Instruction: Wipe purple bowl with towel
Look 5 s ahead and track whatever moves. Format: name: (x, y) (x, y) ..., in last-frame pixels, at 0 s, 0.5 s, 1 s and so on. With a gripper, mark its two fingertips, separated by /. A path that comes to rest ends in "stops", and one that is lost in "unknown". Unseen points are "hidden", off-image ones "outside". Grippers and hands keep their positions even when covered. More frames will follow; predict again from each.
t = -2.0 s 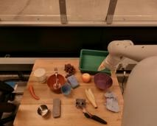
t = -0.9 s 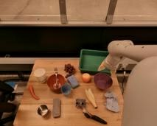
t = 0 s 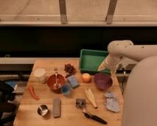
light blue towel: (112, 102) (112, 102) (112, 102) (112, 102) (112, 102) (112, 102) (112, 102) (111, 102) (112, 104) (116, 93) (111, 85)
robot's right gripper: (100, 70)/(114, 76) (102, 75)/(116, 80) (107, 79)/(121, 86) (110, 87)/(125, 95) (113, 94)/(128, 103) (108, 97)/(122, 105) (107, 98)/(121, 107) (111, 101)/(117, 104) (114, 102)/(115, 102) (119, 92)/(120, 93) (114, 80)/(115, 80)

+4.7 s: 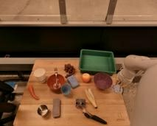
light blue towel: (118, 88) (107, 83) (102, 82) (102, 83) (102, 82) (100, 82) (102, 84) (104, 82) (101, 82) (107, 85) (105, 82)
robot's right gripper: (119, 86)/(120, 86) (110, 78)/(111, 79) (101, 79)/(102, 80) (104, 80)/(105, 81) (104, 78)/(105, 79) (99, 79)/(100, 80) (104, 83)/(105, 83) (106, 80)/(107, 80) (102, 79)/(103, 79) (109, 82)/(110, 83) (108, 80)/(109, 80)

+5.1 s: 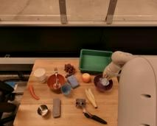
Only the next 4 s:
light blue towel: (104, 81) (100, 83) (103, 86) (106, 85) (99, 83) (103, 84) (105, 83) (100, 83) (105, 87)
robot's right gripper: (107, 79)/(108, 79) (98, 79)/(99, 79) (103, 83)/(104, 83) (108, 83)/(109, 83) (101, 79)/(102, 80) (103, 84)/(104, 84) (106, 81)/(107, 81) (102, 80)/(102, 80) (106, 84)/(107, 85)

